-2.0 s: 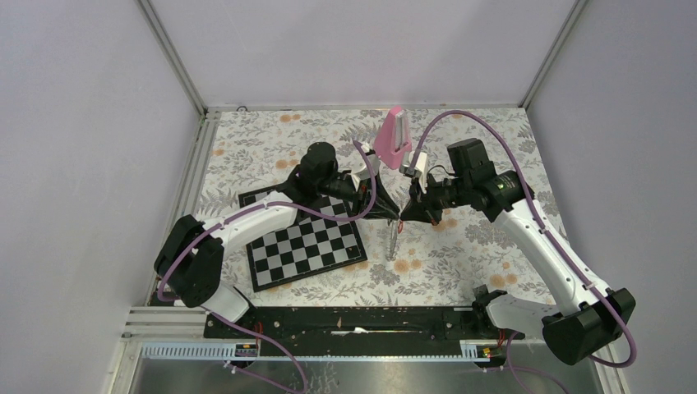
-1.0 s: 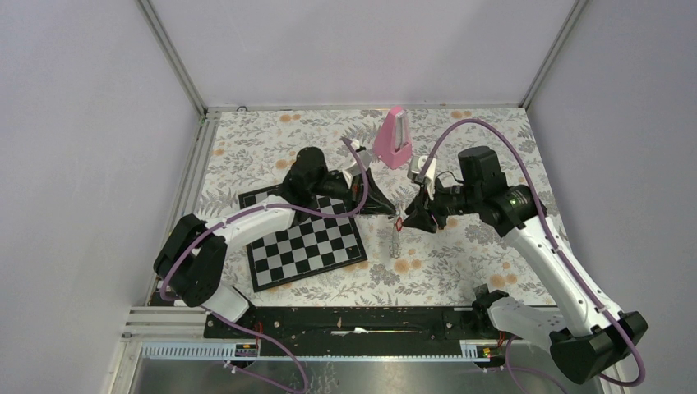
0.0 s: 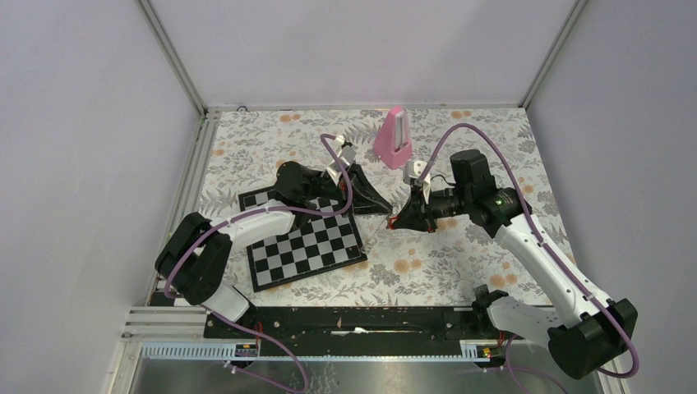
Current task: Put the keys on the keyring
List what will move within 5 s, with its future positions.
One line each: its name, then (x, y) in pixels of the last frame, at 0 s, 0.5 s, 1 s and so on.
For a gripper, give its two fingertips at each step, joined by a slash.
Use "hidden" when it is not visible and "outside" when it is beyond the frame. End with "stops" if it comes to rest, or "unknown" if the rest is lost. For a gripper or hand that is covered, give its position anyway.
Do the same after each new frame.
large metal keyring plate: (376, 232) (374, 227) (373, 221) (377, 223) (384, 231) (386, 232) (389, 231) stops
key with red tag: (391, 221) (390, 220) (389, 219) (392, 219) (396, 226) (396, 222) (396, 216) (395, 212) (397, 210) stops
robot's right gripper: (392, 224)/(392, 224) (389, 223)/(389, 223) (388, 221)/(388, 221) (391, 222)/(391, 222) (396, 221)/(397, 218) (396, 225)/(399, 214) (393, 225)/(398, 208) (392, 217)/(394, 209) (396, 219)/(397, 212) stops

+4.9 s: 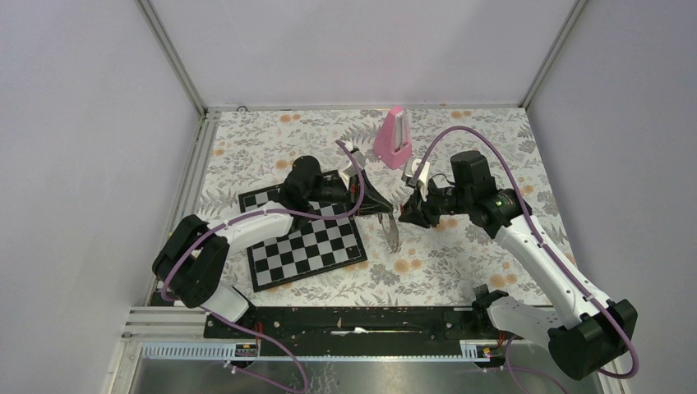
large metal keyring plate: (392, 231) (394, 231) (401, 225) (389, 203) (380, 180) (396, 204) (404, 207) (410, 215) (414, 216) stops
key with red tag: (402, 210) (406, 208) (405, 204) (396, 197) hidden hidden hidden hidden hidden (446, 234) (451, 236)
key with black tag: (380, 218) (384, 219) hidden hidden hidden (395, 188) (418, 206) (425, 213) stops
robot's left gripper: (393, 209)/(393, 209) (393, 208)/(393, 211) (384, 186)/(386, 207) (347, 157)/(359, 177) (333, 153)/(350, 169) (328, 157)/(345, 176) (326, 159)/(344, 178) (326, 162)/(344, 181) (326, 163)/(343, 182) (326, 163)/(344, 181) (314, 157)/(337, 173)
robot's right gripper: (399, 217)/(400, 211) (405, 216)/(407, 210) (405, 211)/(407, 205) (391, 201)/(393, 195) (384, 178)/(386, 172) (420, 214)/(423, 209) (437, 224)/(439, 219) (443, 236)/(446, 231) (449, 238)/(452, 232) (455, 241)/(463, 229) (451, 223)/(472, 203)

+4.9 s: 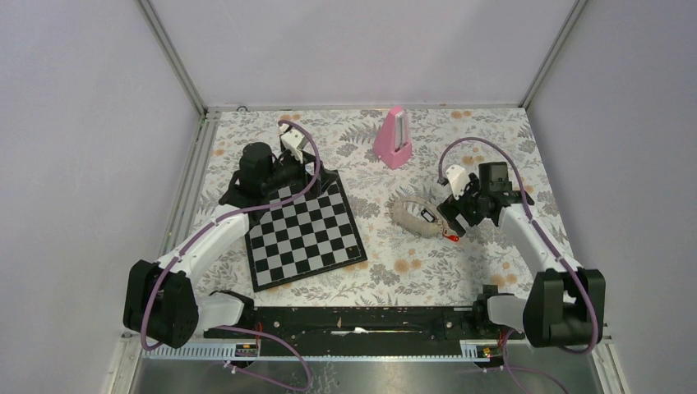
robot's left gripper: (316, 158)/(338, 174) (292, 150)/(320, 162) (269, 151)/(298, 158) (260, 156)/(290, 160) (258, 155)/(289, 161) (278, 172)/(304, 186) (282, 177)/(307, 192) stops
robot's right gripper: (451, 226)/(471, 206) (447, 185)/(475, 173) (446, 168)/(476, 162) (443, 162)/(473, 156) (443, 171)/(472, 164) (446, 221)/(471, 206) (440, 223)/(456, 213) (432, 220)/(441, 213) (438, 215)/(438, 215) (438, 209)/(438, 209) (446, 208)/(446, 208)

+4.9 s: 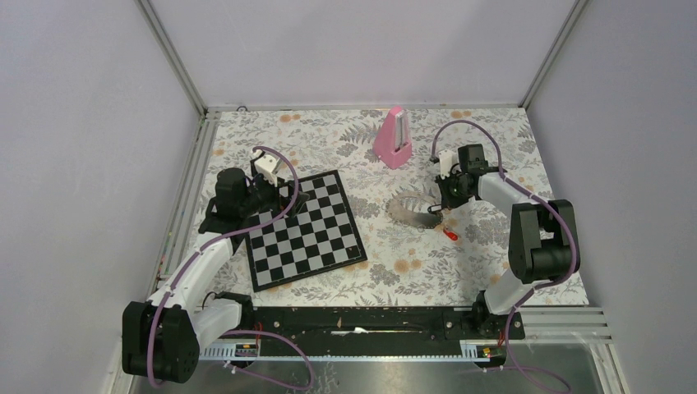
large metal keyring plate: (414, 210) (416, 209) (417, 208) (418, 208) (425, 205) stops
key with black tag: (435, 208) (438, 206) (441, 204) (446, 203) (454, 200) (461, 198) stops
robot's left gripper: (285, 180)/(308, 195) (285, 180)/(309, 195) (286, 181)/(309, 196) (287, 182)/(310, 197) (287, 183)/(310, 197) (287, 183)/(310, 198) (287, 183)/(310, 198) (281, 173)/(306, 186) (266, 159)/(295, 168) (256, 155)/(287, 162) (248, 155)/(280, 161)
robot's right gripper: (444, 205)/(444, 205) (445, 207)/(450, 206) (438, 203)/(451, 198) (441, 200)/(450, 197) (452, 197)/(457, 194) (458, 193)/(468, 191) (467, 190)/(481, 187) (464, 171)/(494, 167) (453, 170)/(483, 165) (455, 171)/(485, 163) (451, 181)/(480, 171)

